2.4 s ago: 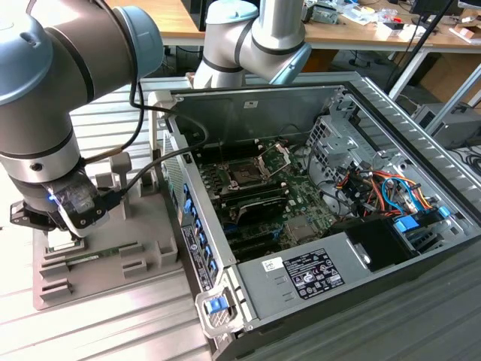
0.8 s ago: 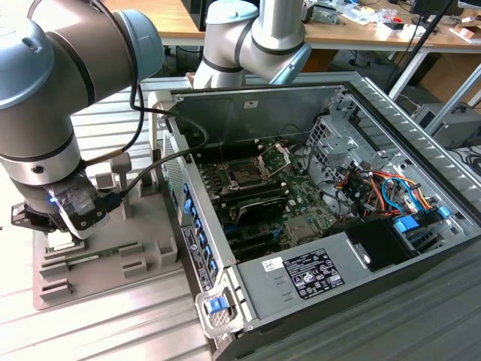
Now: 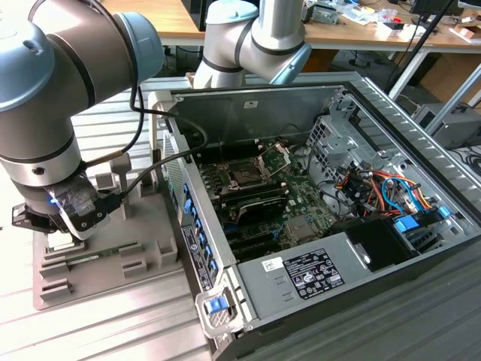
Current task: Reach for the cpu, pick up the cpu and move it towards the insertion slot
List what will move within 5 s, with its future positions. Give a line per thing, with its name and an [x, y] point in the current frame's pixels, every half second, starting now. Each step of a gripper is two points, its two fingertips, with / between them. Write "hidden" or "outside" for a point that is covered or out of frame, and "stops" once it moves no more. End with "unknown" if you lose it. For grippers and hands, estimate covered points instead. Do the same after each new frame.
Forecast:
gripper: [77, 234]/[77, 234] [75, 235]/[75, 235] [72, 235]/[72, 235] [72, 235]/[72, 235] [71, 232]/[71, 232] [68, 232]/[68, 232] [61, 233]/[60, 233] [58, 234]/[58, 234] [58, 234]/[58, 234] [58, 234]/[58, 234] [68, 232]/[49, 236]

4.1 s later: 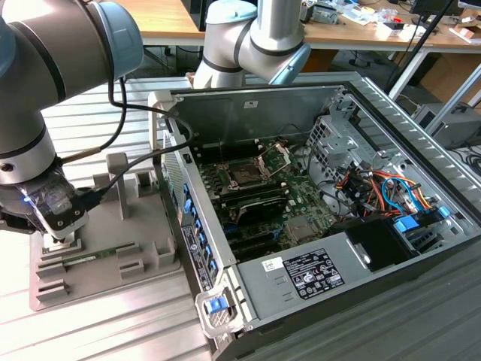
gripper: [58, 234]/[58, 234] [59, 234]/[58, 234] [68, 232]/[49, 236] [76, 229]/[40, 238] stops

